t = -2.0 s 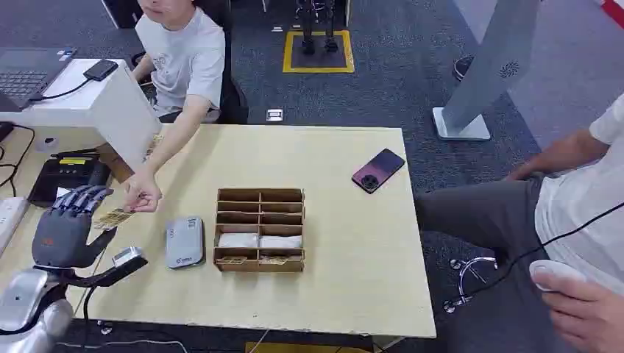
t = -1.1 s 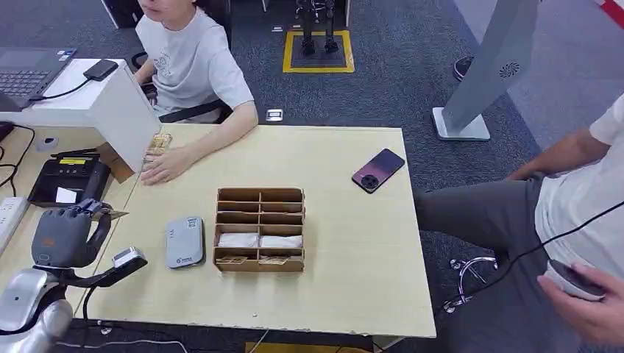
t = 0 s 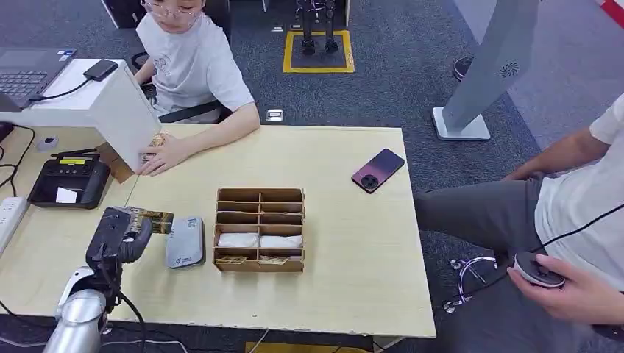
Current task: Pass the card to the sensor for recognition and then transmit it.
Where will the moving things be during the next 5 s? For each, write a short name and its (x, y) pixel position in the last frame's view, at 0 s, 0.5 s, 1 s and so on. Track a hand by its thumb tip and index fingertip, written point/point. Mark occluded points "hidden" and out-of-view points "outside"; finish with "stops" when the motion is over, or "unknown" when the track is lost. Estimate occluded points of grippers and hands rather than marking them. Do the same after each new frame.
gold patterned card: (152, 220) (155, 222) (169, 235) (177, 243) (179, 249) (180, 251) (180, 251) (166, 226) (133, 177) (120, 164) (113, 163)
round white handheld controller: (539, 270) (529, 274) (521, 276) (511, 280) (505, 282) (516, 277) (576, 255) (597, 245) (571, 247) (531, 251) (539, 255)
left robot hand: (148, 221)/(140, 213) (151, 223)/(143, 215) (165, 235)/(158, 228) (174, 244)/(166, 236) (175, 248)/(169, 241) (177, 250)/(170, 243) (177, 250)/(170, 243) (163, 226)/(152, 220) (128, 177)/(116, 173) (115, 165)/(102, 161) (111, 165)/(100, 160)
human hand on the left: (142, 151)/(137, 171) (142, 155)/(138, 171) (145, 150)/(142, 163) (145, 149)/(143, 162) (146, 146)/(142, 159) (148, 141)/(139, 154) (145, 146)/(141, 156) (144, 149)/(142, 159) (147, 151)/(144, 162) (152, 153)/(150, 165) (136, 155)/(130, 161)
human hand on the right: (537, 257)/(508, 269) (526, 262)/(501, 274) (517, 264)/(495, 277) (507, 270)/(487, 283) (500, 271)/(482, 286) (512, 267)/(492, 281) (582, 244)/(542, 253) (603, 233)/(557, 242) (570, 232)/(531, 247) (526, 235)/(499, 252) (535, 239)/(507, 254)

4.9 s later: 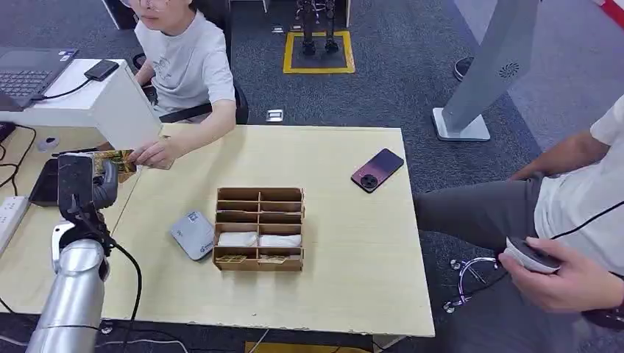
gold patterned card: (111, 162) (121, 169) (128, 172) (136, 167) (153, 155) stops
round white handheld controller: (532, 256) (568, 251) (588, 250) (589, 240) (595, 204) (585, 187) (558, 189) (538, 199) (526, 209) (523, 216) (530, 215)
left robot hand: (109, 164)/(97, 159) (120, 171)/(108, 164) (130, 176)/(116, 162) (141, 181)/(114, 156) (156, 195)/(107, 155) (222, 231)/(208, 177) (246, 248)/(242, 196) (254, 244)/(257, 201) (242, 233)/(245, 188) (230, 229)/(233, 183) (224, 234)/(221, 184)
human hand on the left: (134, 154)/(128, 160) (145, 161)/(139, 168) (152, 164)/(146, 171) (155, 159)/(150, 167) (164, 151)/(161, 160) (165, 151)/(160, 162) (168, 113)/(165, 118) outside (193, 101)/(190, 106) (174, 122)/(180, 130) (159, 141)/(165, 154)
human hand on the right: (527, 240)/(500, 256) (567, 236)/(535, 249) (589, 236)/(555, 248) (584, 224)/(558, 238) (577, 185)/(568, 205) (568, 175)/(565, 196) (542, 180)/(538, 202) (522, 193)/(522, 214) (510, 205)/(512, 225) (504, 212)/(509, 231) (509, 211)/(516, 230)

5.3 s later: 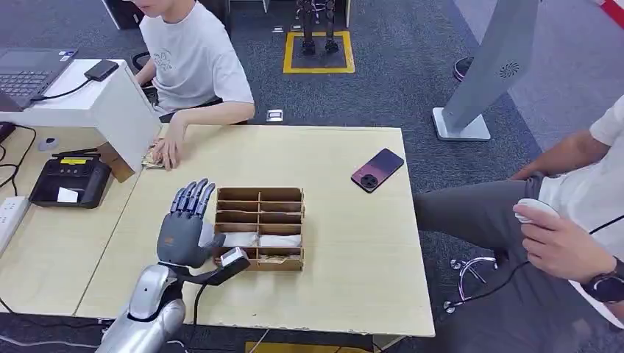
round white handheld controller: (537, 213) (564, 203) (577, 197) (583, 200) (596, 194) (593, 181) (580, 177) (567, 183) (561, 190) (559, 194) (566, 187)
left robot hand: (222, 237)/(214, 184) (225, 236)/(214, 182) (214, 227)/(206, 171) (203, 221)/(199, 164) (194, 225)/(196, 169) (196, 233)/(203, 175) (209, 232)/(225, 176) (226, 229)/(248, 175) (229, 230)/(251, 177) (221, 232)/(242, 179) (217, 234)/(238, 182)
human hand on the left: (156, 145)/(156, 161) (156, 143)/(161, 159) (158, 144)/(150, 159) (157, 145)/(150, 165) (158, 144)/(148, 151) (165, 149)/(155, 164) stops
human hand on the right: (515, 208)/(522, 228) (540, 194)/(546, 216) (553, 191)/(559, 213) (559, 193)/(565, 215) (572, 188)/(579, 208) (569, 175)/(576, 193) (555, 172)/(564, 189) (543, 180)/(554, 195) (538, 188)/(547, 202) (535, 192)/(545, 205) (542, 184)/(551, 199)

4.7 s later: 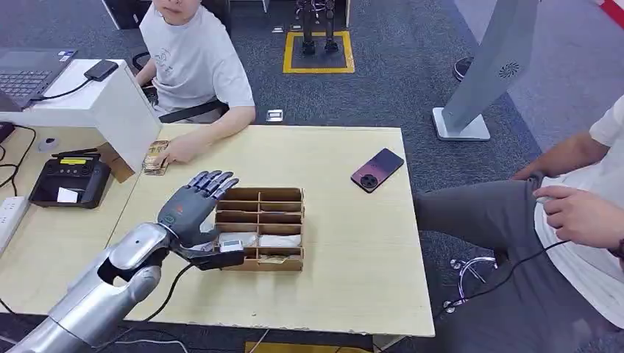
round white handheld controller: (559, 196) (570, 181) (567, 182) (563, 183) (557, 184) (552, 184) (549, 185) (547, 187) (548, 191) stops
left robot hand: (217, 233)/(238, 180) (217, 234)/(239, 183) (218, 234)/(238, 183) (228, 240)/(244, 186) (231, 242)/(246, 188) (231, 241)/(247, 186) (234, 239)/(249, 185) (235, 240)/(250, 186) (235, 241)/(249, 188) (232, 235)/(244, 193) (228, 223)/(237, 201)
human hand on the right: (533, 193)/(544, 207) (547, 177)/(555, 193) (545, 178)/(552, 194) (541, 180)/(548, 196) (534, 180)/(542, 196) (529, 180)/(537, 196) (526, 182)/(535, 197) (525, 184)/(534, 199) (526, 189)/(533, 203) (528, 192)/(533, 205) (529, 193)/(534, 205)

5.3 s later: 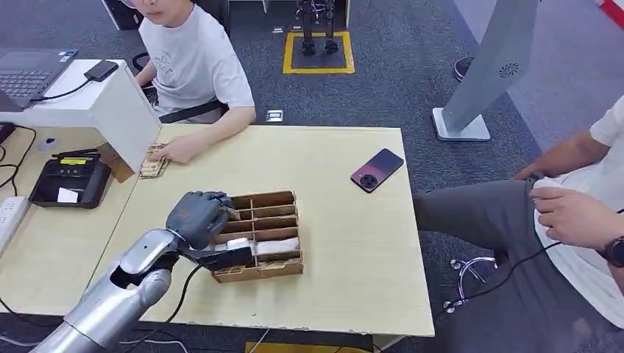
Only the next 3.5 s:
gold patterned card: (227, 213) (227, 213) (219, 203) (128, 71) hidden (71, 61) hidden hidden
round white handheld controller: (552, 193) hidden hidden hidden (564, 182) (541, 188) (548, 216) (565, 250)
left robot hand: (225, 216)/(232, 206) (225, 216)/(232, 206) (214, 202)/(220, 193) (117, 72)/(121, 59) outside (66, 58)/(66, 43) (78, 71)/(77, 48) (92, 86)/(90, 54)
human hand on the left: (164, 147)/(150, 158) (164, 147)/(150, 158) (162, 147)/(151, 155) (160, 145)/(154, 156) (146, 100)/(143, 116) (113, 82)/(106, 94) (114, 98)/(108, 109) (125, 121)/(121, 130)
human hand on the right: (530, 193)/(535, 205) outside outside outside (575, 176)/(539, 190) (553, 180)/(517, 195) (560, 208)/(521, 219) (575, 241)/(534, 248)

